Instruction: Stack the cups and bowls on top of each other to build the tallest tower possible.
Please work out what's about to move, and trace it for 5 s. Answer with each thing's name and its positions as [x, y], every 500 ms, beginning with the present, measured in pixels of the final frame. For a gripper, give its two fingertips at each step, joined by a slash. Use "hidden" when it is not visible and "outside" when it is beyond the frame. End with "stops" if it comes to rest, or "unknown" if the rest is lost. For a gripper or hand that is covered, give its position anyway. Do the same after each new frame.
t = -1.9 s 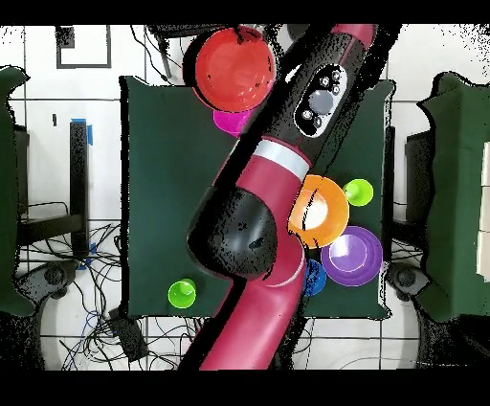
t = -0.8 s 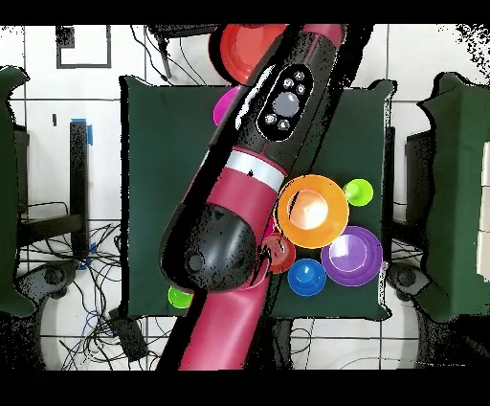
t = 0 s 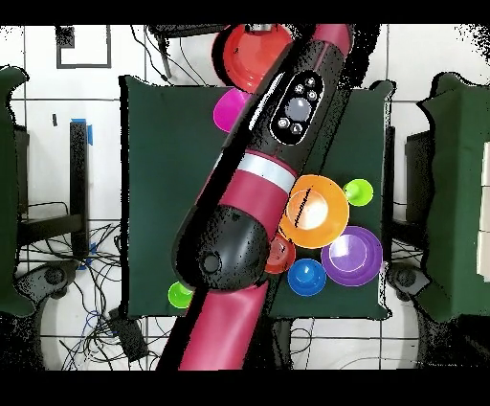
red bowl: [259, 59] [254, 74] [247, 87] [242, 96] [240, 101] [238, 106] [236, 107] [227, 102] [225, 103] [227, 108] [229, 113]
magenta bowl: [242, 110] [242, 110] [242, 110] [242, 110] [240, 113] [237, 115] [235, 115] [229, 114] stops
gripper: [264, 18]/[264, 18] [259, 38]/[259, 38] [249, 53]/[249, 53] [245, 62]/[245, 62] [244, 69]/[244, 69] [240, 75]/[240, 75] [236, 77]/[236, 77] [226, 72]/[226, 72] [223, 73]/[223, 73] [234, 81]/[234, 81] [240, 92]/[240, 92]

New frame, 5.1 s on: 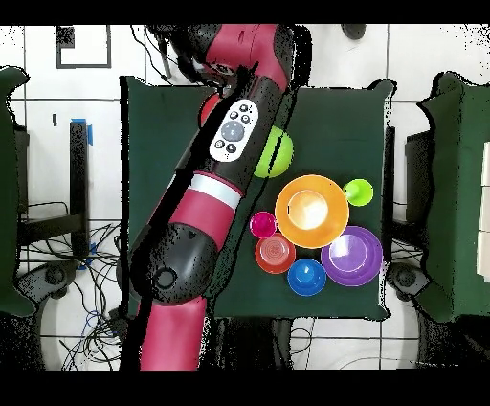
gripper: [241, 94]/[241, 94] [246, 87]/[247, 102] [249, 84]/[249, 100] [251, 78]/[252, 94] [253, 73]/[253, 90] [250, 73]/[251, 90] [248, 88]/[248, 105] [256, 100]/[257, 116] [263, 106]/[263, 122] [268, 100]/[268, 116] [266, 89]/[267, 106]

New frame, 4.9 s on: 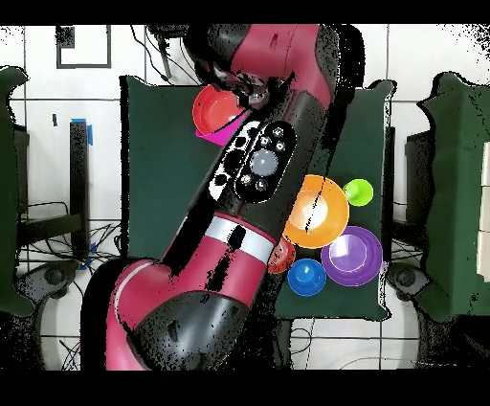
red bowl: [220, 110] [220, 110] [220, 110] [220, 110] [220, 110] [220, 110] [220, 109] [220, 107] [221, 106] [225, 96] [230, 89]
magenta bowl: [224, 116] [224, 116] [224, 116] [224, 116] [224, 116] [224, 116] [224, 116] [224, 115] [224, 113] [228, 100] [232, 92]
gripper: [268, 91]/[268, 109] [260, 88]/[261, 105] [252, 94]/[253, 111] [240, 95]/[242, 112] [233, 93]/[236, 109] [236, 92]/[239, 108] [245, 101]/[247, 117] [249, 107]/[251, 123] [247, 107]/[249, 122] [246, 115]/[246, 115] [248, 118]/[248, 118]

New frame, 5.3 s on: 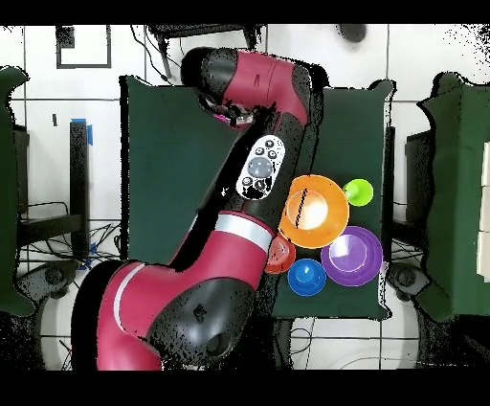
red bowl: [234, 87] [243, 83] [258, 80] [276, 80] [268, 64] [256, 48] [254, 32] [271, 30] [258, 46] [222, 44] [212, 46]
magenta bowl: [237, 92] [247, 90] [262, 86] [279, 85] [271, 71] [258, 55] [256, 38] [273, 34] [261, 51] [228, 50] [217, 49]
gripper: [251, 118]/[251, 118] [262, 115]/[262, 115] [275, 116]/[275, 116] [287, 117]/[287, 117] [282, 103]/[282, 103] [276, 85]/[276, 85] [274, 64]/[274, 64] [294, 70]/[294, 70] [282, 90]/[282, 90] [250, 80]/[250, 80] [242, 76]/[242, 76]

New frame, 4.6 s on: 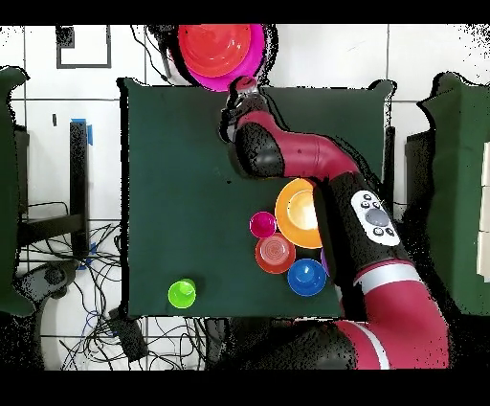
red bowl: [214, 42] [211, 47] [207, 55] [203, 66] [203, 81] [213, 98] [226, 114] [240, 126] [264, 134] [282, 141] [282, 141]
magenta bowl: [220, 49] [216, 50] [209, 56] [204, 66] [205, 79] [214, 96] [225, 111] [239, 123] [264, 131] [283, 139] [282, 140]
gripper: [246, 79]/[246, 79] [241, 76]/[241, 76] [233, 87]/[233, 87] [218, 101]/[218, 101] [215, 121]/[215, 121] [228, 137]/[228, 137] [241, 147]/[241, 147] [253, 158]/[253, 158] [274, 163]/[274, 163] [294, 176]/[294, 176] [275, 174]/[275, 174]

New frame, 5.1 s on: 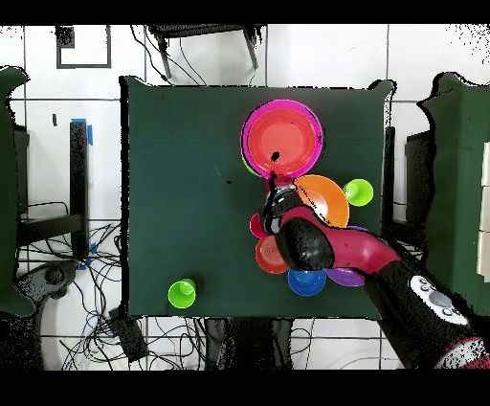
red bowl: [282, 140] [258, 140] [242, 141] [242, 148] [255, 157] [265, 161] [268, 156] [269, 151] stops
magenta bowl: [281, 139] [257, 140] [240, 141] [240, 146] [252, 157] [263, 160] [267, 155] [269, 149] stops
gripper: [275, 174]/[275, 174] [253, 171]/[253, 171] [248, 175]/[248, 175] [249, 180]/[249, 180] [263, 193]/[263, 193] [272, 195]/[272, 195] [268, 190]/[268, 190] [268, 183]/[268, 183] [269, 182]/[269, 182] [266, 173]/[268, 186] [267, 171]/[269, 184]

